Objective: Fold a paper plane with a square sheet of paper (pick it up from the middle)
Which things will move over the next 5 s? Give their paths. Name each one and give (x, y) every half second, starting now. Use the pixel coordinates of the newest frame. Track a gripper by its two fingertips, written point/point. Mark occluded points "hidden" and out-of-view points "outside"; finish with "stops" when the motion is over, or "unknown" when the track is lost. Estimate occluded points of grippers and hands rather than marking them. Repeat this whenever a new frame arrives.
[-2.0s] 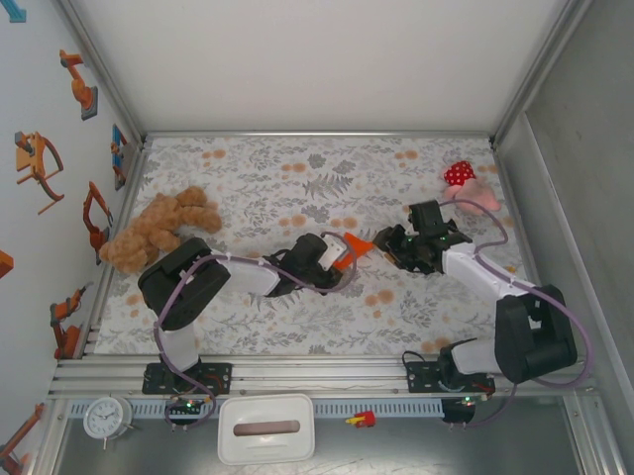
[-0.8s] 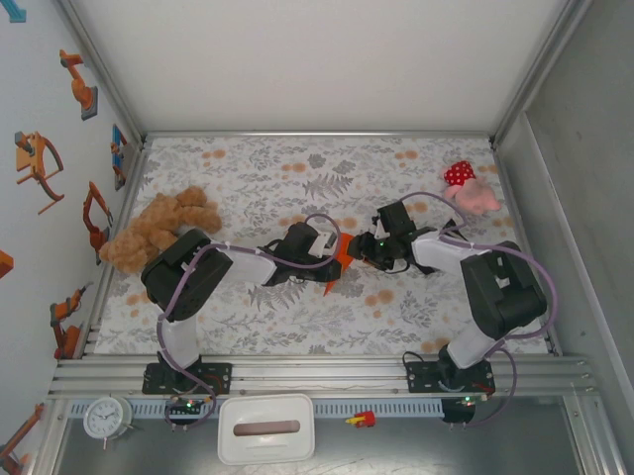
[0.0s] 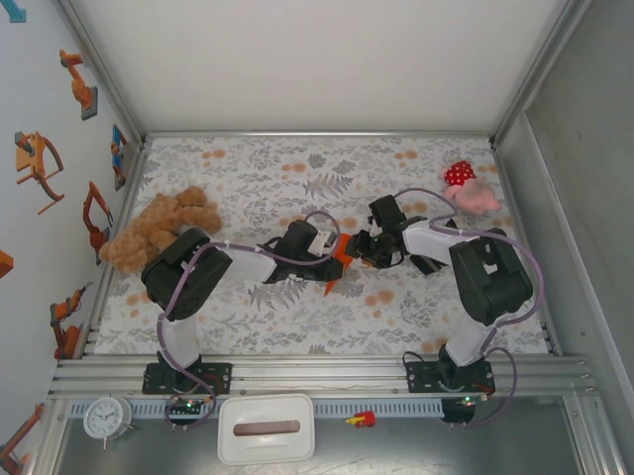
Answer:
robot's right gripper: (348, 254)/(362, 261) (348, 255)/(362, 261) (348, 255)/(362, 262) (348, 255)/(362, 262) (349, 252)/(364, 257) (345, 249)/(348, 250) (341, 256)/(343, 257) stops

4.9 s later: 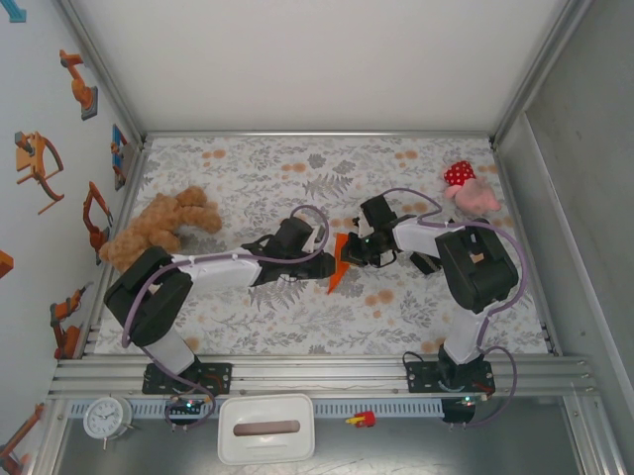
robot's left gripper: (329, 268)/(336, 268) (338, 274)/(342, 274) (339, 277)/(342, 276) (338, 279)/(341, 279) (338, 280)/(341, 280) (339, 283)/(342, 283) (340, 288)/(343, 288) (340, 290)/(344, 290) (340, 280)/(345, 280) stops
robot's right gripper: (341, 260)/(343, 261) (340, 259)/(342, 260) (338, 255)/(340, 256) (338, 255)/(340, 256) (339, 258)/(342, 259) (340, 259)/(342, 260) (340, 259)/(342, 260) (340, 259)/(342, 260) (340, 259)/(342, 260) (339, 259)/(342, 260) (344, 248)/(353, 251)

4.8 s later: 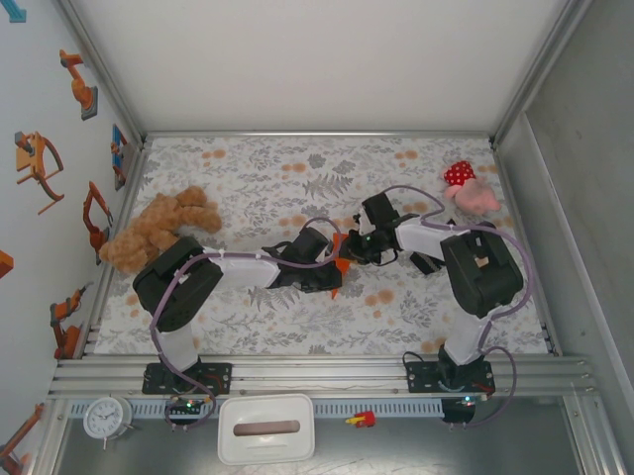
robot's left gripper: (339, 284)/(342, 284) (340, 285)/(343, 285) (341, 286)/(344, 285) (343, 288)/(346, 288) (343, 289)/(346, 289) (344, 289)/(346, 289) (344, 289)/(346, 289) (343, 285)/(346, 284) (343, 276)/(345, 276) (341, 280)/(343, 280) (333, 296)/(335, 296)
robot's right gripper: (339, 256)/(344, 258) (349, 250)/(364, 253) (347, 257)/(361, 259) (349, 257)/(362, 259) (350, 257)/(362, 259) (353, 249)/(358, 250) (345, 265)/(345, 265) (345, 265)/(345, 265) (342, 261)/(343, 261) stops

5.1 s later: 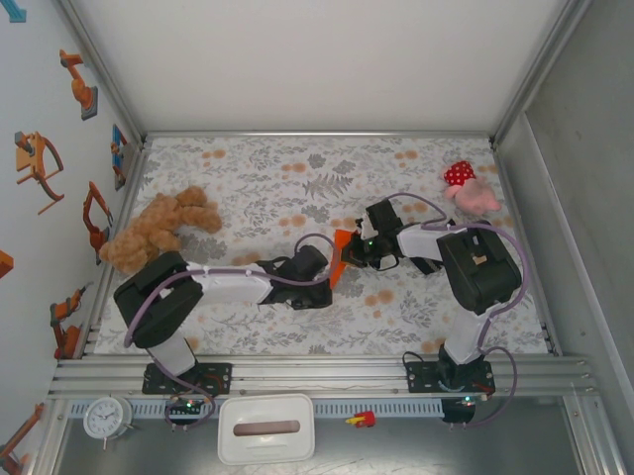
robot's left gripper: (328, 300)/(330, 300) (336, 269)/(337, 269) (335, 274)/(336, 274) (335, 274)/(336, 274) (341, 266)/(342, 266) (341, 261)/(342, 260) (340, 260)/(341, 260) (340, 260)/(340, 260) (340, 260)/(341, 260) (301, 237)/(323, 232) (240, 266)/(273, 259)
robot's right gripper: (341, 260)/(342, 260) (341, 259)/(341, 259) (343, 258)/(343, 258) (346, 248)/(346, 248) (346, 248)/(346, 248) (347, 246)/(347, 246) (350, 246)/(350, 246) (357, 242)/(357, 242) (380, 216)/(381, 216) (369, 222)/(378, 226) (342, 253)/(359, 257)

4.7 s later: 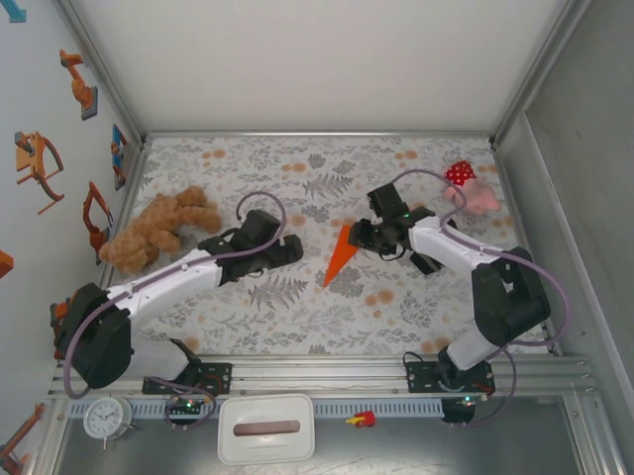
orange paper plane: (345, 248) (344, 249) (344, 249) (344, 250) (346, 251) (317, 242) (312, 249) (315, 258) (316, 257) (318, 251) (320, 254)
robot's left gripper: (264, 255)/(296, 248) (236, 269)/(269, 262) (239, 274)/(272, 267) (240, 276)/(273, 269) (241, 273)/(273, 266) (226, 276)/(255, 261) (241, 271)/(267, 255) (282, 263)/(298, 255) (301, 256)/(306, 254) (299, 251)/(299, 250) (296, 255)/(296, 255)
robot's right gripper: (353, 240)/(368, 245) (339, 247)/(357, 252) (335, 247)/(355, 252) (347, 249)/(361, 253) (357, 249)/(357, 249) (328, 230)/(328, 230) (317, 250)/(317, 250) (327, 253)/(327, 253) (327, 253)/(327, 253) (336, 247)/(336, 248) (340, 251)/(340, 251)

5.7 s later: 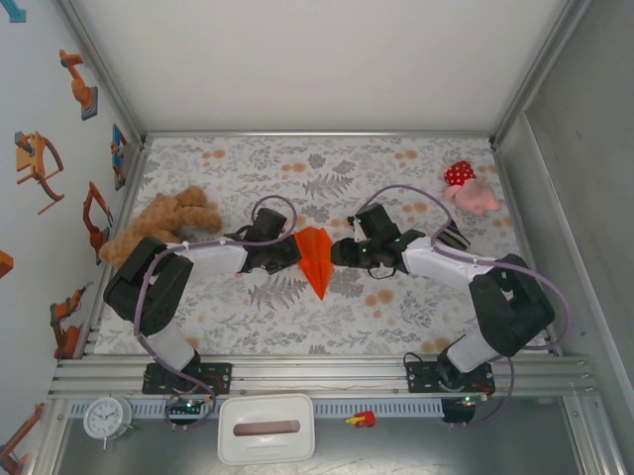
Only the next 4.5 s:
orange paper plane: (315, 256) (315, 257) (316, 258) (318, 259) (319, 259) (321, 259) (324, 242) (330, 215) (339, 210) (337, 209)
robot's left gripper: (299, 257)/(300, 257) (300, 257)/(301, 257) (301, 257)/(301, 257) (301, 257)/(302, 257) (283, 250)/(296, 244) (242, 259)/(271, 246) (227, 263)/(257, 248) (215, 264)/(247, 249) stops
robot's right gripper: (332, 256)/(346, 258) (312, 270)/(326, 269) (306, 274)/(321, 271) (314, 274)/(323, 272) (321, 269)/(325, 269) (323, 269)/(327, 269) (327, 265)/(328, 265) (336, 213)/(336, 213) (341, 220)/(344, 220) (338, 220)/(347, 219)

